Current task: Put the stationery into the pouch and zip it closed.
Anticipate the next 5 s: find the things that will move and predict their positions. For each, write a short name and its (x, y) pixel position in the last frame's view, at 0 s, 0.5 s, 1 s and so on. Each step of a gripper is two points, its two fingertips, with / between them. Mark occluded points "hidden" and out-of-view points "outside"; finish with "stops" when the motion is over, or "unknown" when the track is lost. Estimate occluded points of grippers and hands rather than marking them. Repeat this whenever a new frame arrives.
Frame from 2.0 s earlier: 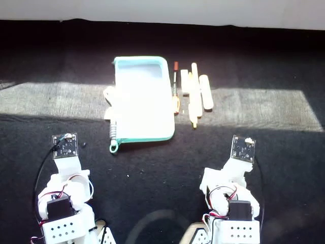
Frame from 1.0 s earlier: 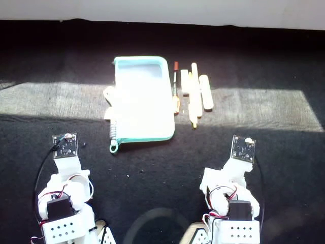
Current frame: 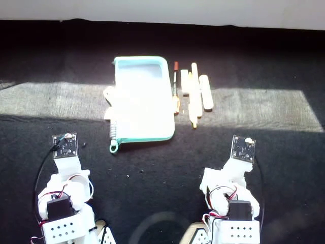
mint green zipper pouch: (143, 99) (143, 99) (143, 99) (143, 99) (143, 99) (143, 99) (143, 99) (143, 95) (143, 91) stops
left gripper: (74, 179)/(79, 178) (77, 178)/(82, 177) (89, 157)/(94, 156) (88, 142)/(92, 140) (86, 143)/(91, 141) (61, 137)/(67, 135) (48, 147)/(52, 136) stops
right gripper: (219, 176)/(224, 178) (219, 176)/(224, 178) (214, 157)/(219, 157) (211, 148)/(215, 146) (209, 149)/(213, 147) (198, 133)/(205, 131) (142, 124)/(148, 119) (132, 118)/(139, 114) (122, 113)/(129, 108) (107, 118)/(118, 109) (108, 117)/(121, 107)

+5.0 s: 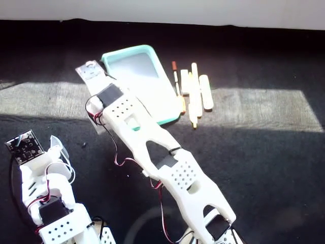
mint green zipper pouch: (143, 88) (143, 88) (144, 87) (143, 86) (139, 88) (135, 88) (132, 86) (131, 83) (135, 81) (138, 79) (142, 80)
left gripper: (48, 147)/(52, 136) (48, 147)/(52, 136) (48, 147)/(52, 136) (48, 147)/(52, 136) (48, 147)/(52, 136) (48, 147)/(52, 136) (49, 147)/(52, 135) (52, 143)/(57, 132) (70, 125)/(78, 118) (87, 107)/(100, 103) (94, 100)/(109, 97)
right gripper: (108, 117)/(121, 107) (110, 119)/(123, 109) (116, 123)/(127, 114) (119, 119)/(127, 113) (115, 123)/(122, 118) (111, 130)/(120, 123) (108, 110)/(115, 104) (107, 94)/(113, 89) (115, 93)/(121, 89) (123, 92)/(129, 89) (130, 96)/(137, 92)

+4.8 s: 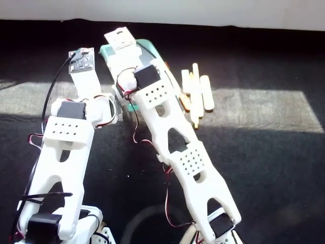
mint green zipper pouch: (141, 78) (144, 83) (148, 88) (151, 95) (154, 102) (154, 108) (155, 108) (141, 105) (137, 104) stops
left gripper: (97, 97)/(113, 95) (89, 104)/(103, 102) (80, 112)/(94, 109) (75, 117)/(88, 113) (75, 117)/(88, 113) (75, 117)/(88, 113) (75, 117)/(88, 113) (75, 117)/(88, 113) (75, 117)/(88, 113) (71, 118)/(84, 113) (59, 123)/(71, 117)
right gripper: (127, 92)/(134, 88) (134, 101)/(141, 98) (141, 110)/(147, 107) (148, 121)/(155, 117) (156, 131)/(162, 127) (142, 123)/(153, 116) (155, 130)/(167, 123) (152, 137)/(164, 130) (149, 132)/(161, 125) (141, 149)/(152, 140) (142, 164)/(153, 156)

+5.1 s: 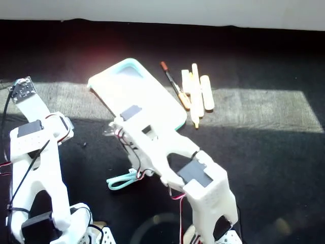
left gripper: (56, 124)/(68, 118) (53, 117)/(65, 111) (53, 117)/(65, 111) (53, 117)/(65, 111) (53, 117)/(65, 111) (53, 117)/(65, 111) (53, 117)/(65, 111) (56, 116)/(68, 110) (71, 119)/(84, 114) (103, 126)/(117, 125) (134, 133)/(150, 135)
right gripper: (143, 167)/(153, 159) (150, 159)/(161, 149) (150, 158)/(163, 149) (151, 157)/(164, 148) (153, 155)/(166, 146) (156, 149)/(169, 142) (158, 151)/(171, 143) (165, 153)/(174, 147) (170, 152)/(177, 148) (175, 147)/(182, 144) (180, 142)/(186, 140)

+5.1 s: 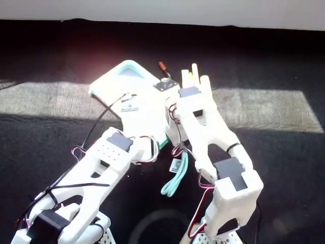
mint green zipper pouch: (144, 103) (145, 103) (145, 103) (145, 103) (142, 95) (152, 92) (154, 91) (156, 90) (157, 89) (151, 90) (145, 92)
black and orange pen: (175, 86) (174, 86) (174, 85) (174, 85) (172, 83) (178, 81) hidden hidden hidden hidden (183, 80)
left gripper: (141, 134)/(157, 137) (143, 134)/(161, 137) (146, 136)/(163, 139) (147, 137)/(160, 141) (144, 134)/(150, 137) (134, 131)/(139, 132) (131, 127)/(135, 129) (127, 124)/(132, 126) (124, 121)/(128, 123) (113, 110)/(118, 111) (103, 99)/(107, 100)
right gripper: (181, 141)/(187, 139) (182, 141)/(188, 138) (182, 141)/(188, 138) (182, 141)/(188, 138) (181, 141)/(187, 138) (166, 147)/(172, 144) (164, 144)/(170, 140) (163, 140)/(169, 136) (162, 136)/(168, 133) (160, 125)/(166, 122) (159, 115)/(164, 111)

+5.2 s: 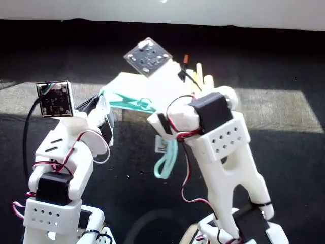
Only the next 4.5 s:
mint green zipper pouch: (142, 93) (143, 95) (143, 98) (134, 100) (121, 99) (112, 100) (109, 102) stops
black and orange pen: (183, 80) (183, 80) (183, 80) (183, 80) (183, 80) (183, 80) hidden hidden (176, 83) (179, 81)
left gripper: (99, 95)/(103, 95) (99, 95)/(103, 95) (99, 95)/(103, 95) (92, 95)/(97, 95) (80, 95)/(85, 95) (70, 98)/(75, 97) (66, 102)/(71, 102) stops
right gripper: (158, 110)/(163, 107) (175, 114)/(180, 111) (192, 117)/(196, 115) (197, 119)/(202, 116) (197, 95)/(209, 93) (190, 81)/(206, 80) (176, 85)/(190, 82) (175, 87)/(185, 84) (174, 86)/(180, 84) (176, 84)/(183, 82)

